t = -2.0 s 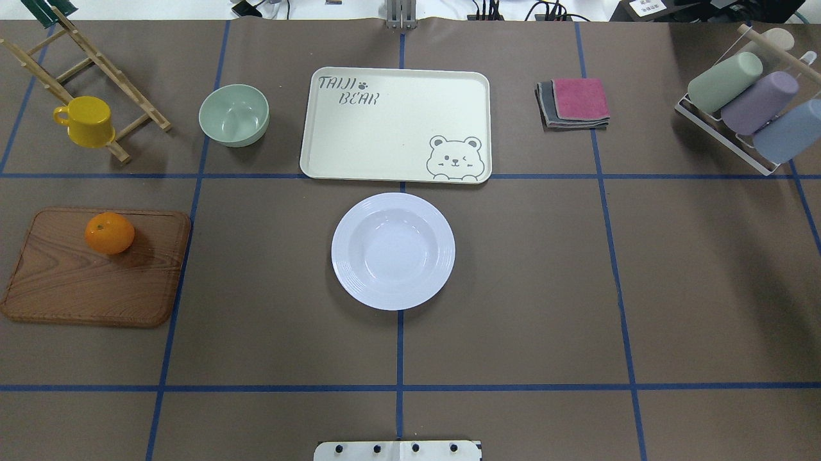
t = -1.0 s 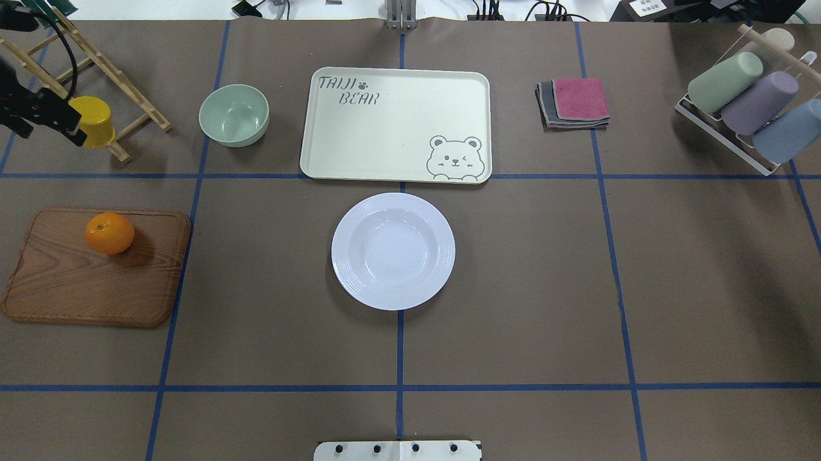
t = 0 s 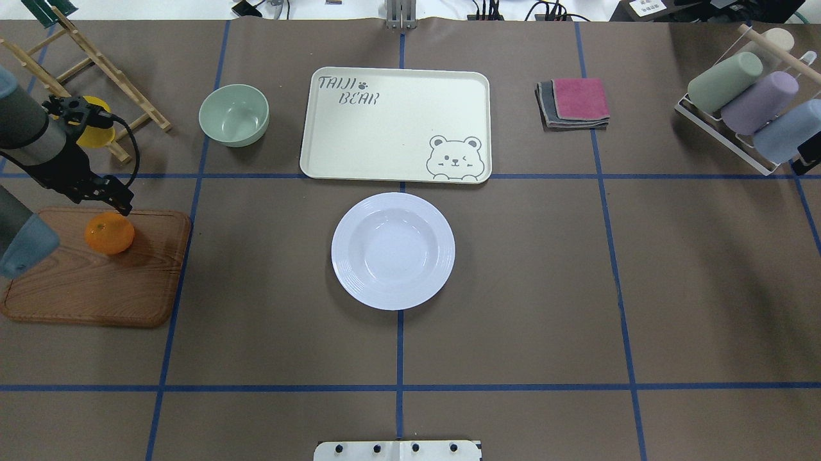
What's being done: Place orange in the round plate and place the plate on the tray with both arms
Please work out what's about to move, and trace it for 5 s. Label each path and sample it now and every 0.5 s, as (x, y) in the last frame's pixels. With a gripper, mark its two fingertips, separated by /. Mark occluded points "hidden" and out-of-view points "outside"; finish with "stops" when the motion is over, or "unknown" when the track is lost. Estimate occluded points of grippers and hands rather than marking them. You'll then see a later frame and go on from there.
orange: (110, 233) (111, 233) (113, 232) (116, 231) (137, 221) (210, 191) (281, 204) (325, 228) (369, 253) (385, 262) (387, 262)
robot's left gripper: (81, 198)/(125, 210) (89, 217)/(134, 229) (91, 233)/(135, 247) (94, 234)/(130, 246) (111, 227)/(146, 238) (191, 189)/(228, 201) (272, 204)/(309, 214) (339, 235)/(375, 243) (363, 262)/(400, 271) (349, 234)/(396, 244) (284, 187)/(329, 198)
robot's right gripper: (798, 171)/outside (798, 171)/outside (798, 171)/outside (797, 171)/outside (796, 171)/outside (795, 171)/outside (785, 168)/outside (769, 170)/(817, 164) (719, 172)/(759, 169) (646, 159)/(681, 159) (597, 156)/(626, 159)

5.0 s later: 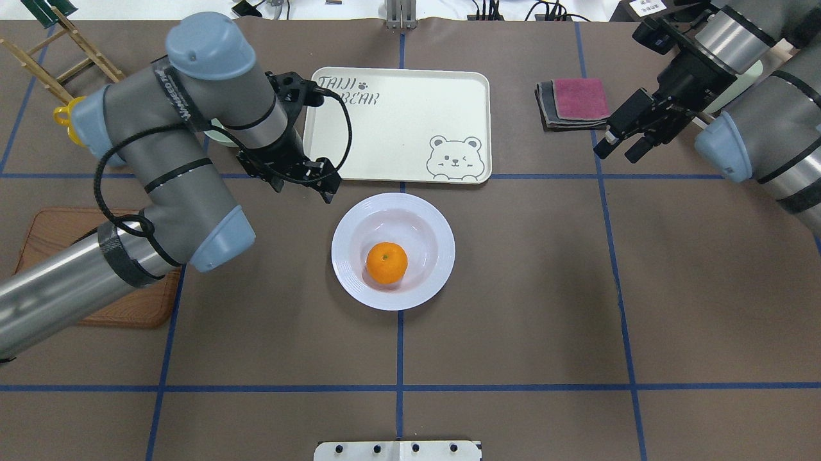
robot's left gripper: (281, 186)/(327, 196) (239, 171)/(282, 183) (218, 173)/(261, 186) (208, 180)/(250, 194) (208, 182)/(251, 196) (199, 190)/(242, 204) (193, 195)/(235, 208) (194, 195)/(236, 209) (195, 195)/(237, 208) (198, 196)/(241, 209) (191, 197)/(233, 210)
robot's right gripper: (595, 155)/(624, 159) (547, 148)/(574, 156) (503, 146)/(534, 156) (500, 159)/(529, 167) (497, 215)/(525, 213) (487, 227)/(518, 226) (498, 200)/(526, 210) (507, 210)/(537, 214) (503, 193)/(532, 201) (487, 176)/(518, 190) (487, 184)/(522, 201)

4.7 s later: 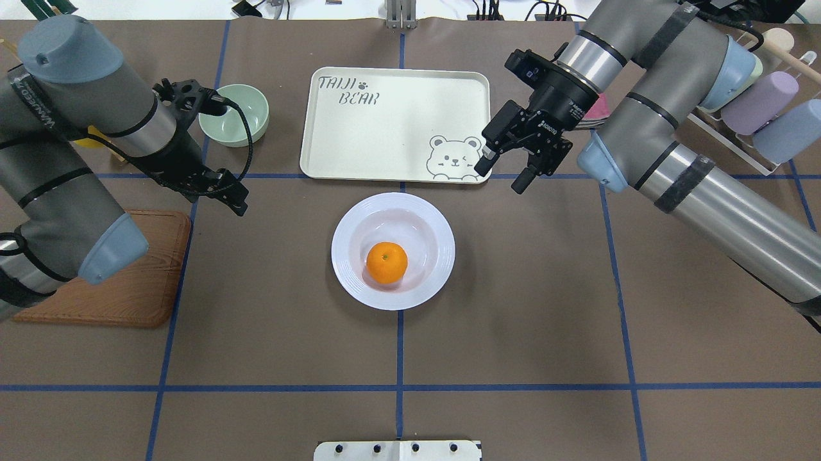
robot's left gripper: (199, 197)/(241, 210) (167, 185)/(209, 198) (47, 128)/(92, 145) (0, 114)/(46, 133) outside/(45, 138) (3, 118)/(48, 136) (2, 116)/(47, 135) stops
robot's right gripper: (480, 177)/(514, 192) (493, 190)/(529, 206) (511, 218)/(546, 231) (566, 256)/(595, 265) (552, 247)/(579, 256) (550, 226)/(580, 236) (561, 210)/(592, 217) (628, 197)/(651, 208) (625, 193)/(647, 205) (648, 180)/(670, 194) (699, 144)/(721, 164)

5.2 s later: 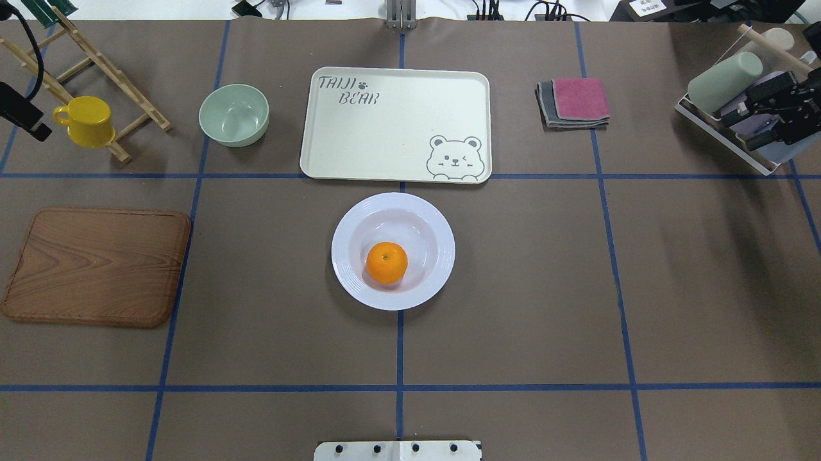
robot's right gripper: (721, 126)/(744, 148) (762, 104)/(789, 124) (795, 121)/outside (819, 147)/outside outside outside outside outside outside outside outside

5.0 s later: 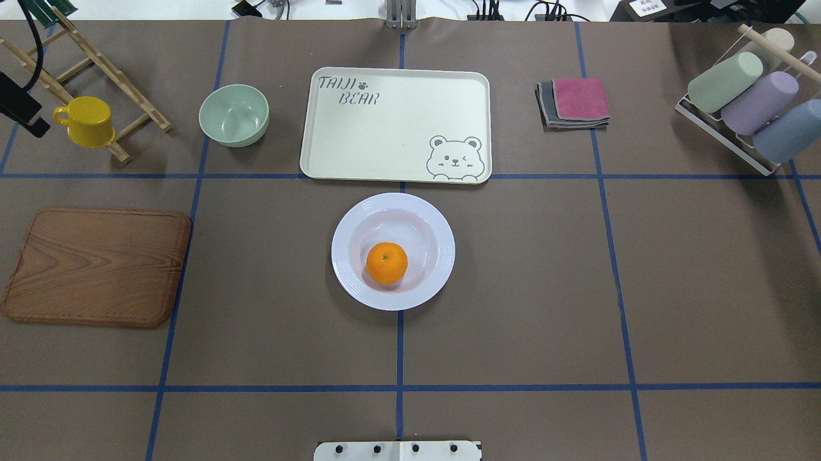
robot's right gripper: outside (780, 110)/outside (622, 129)/(660, 146) (492, 166)/(526, 189) (425, 230)/(458, 251) (430, 246)/(462, 267) (446, 254)/(477, 274) (433, 253)/(464, 273) (426, 253)/(450, 268) (435, 258)/(440, 262) (434, 251)/(437, 254)

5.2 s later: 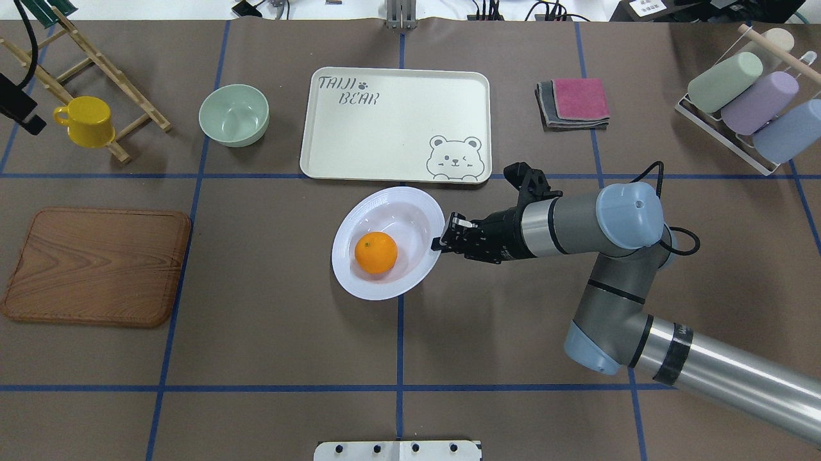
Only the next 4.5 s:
orange: (376, 252) (380, 219) (404, 172) (440, 103) (430, 71) (389, 73) (383, 104) (379, 124) (376, 128) (373, 131)
white round plate: (389, 242) (396, 227) (422, 177) (458, 105) (445, 75) (399, 78) (386, 107) (378, 124) stops
robot's left gripper: outside/(38, 128) outside/(37, 128) outside/(37, 128) outside/(36, 129) outside/(35, 129) outside/(34, 129) outside/(34, 129) outside/(15, 125) outside outside
robot's right gripper: (433, 244)/(436, 246) (436, 226)/(438, 227) (458, 183)/(459, 184) (506, 105)/(507, 107) (488, 63)/(489, 65) (421, 97)/(422, 99) (410, 110)/(425, 135) (471, 102)/(505, 138) (634, 134)/(677, 141) (820, 169)/outside

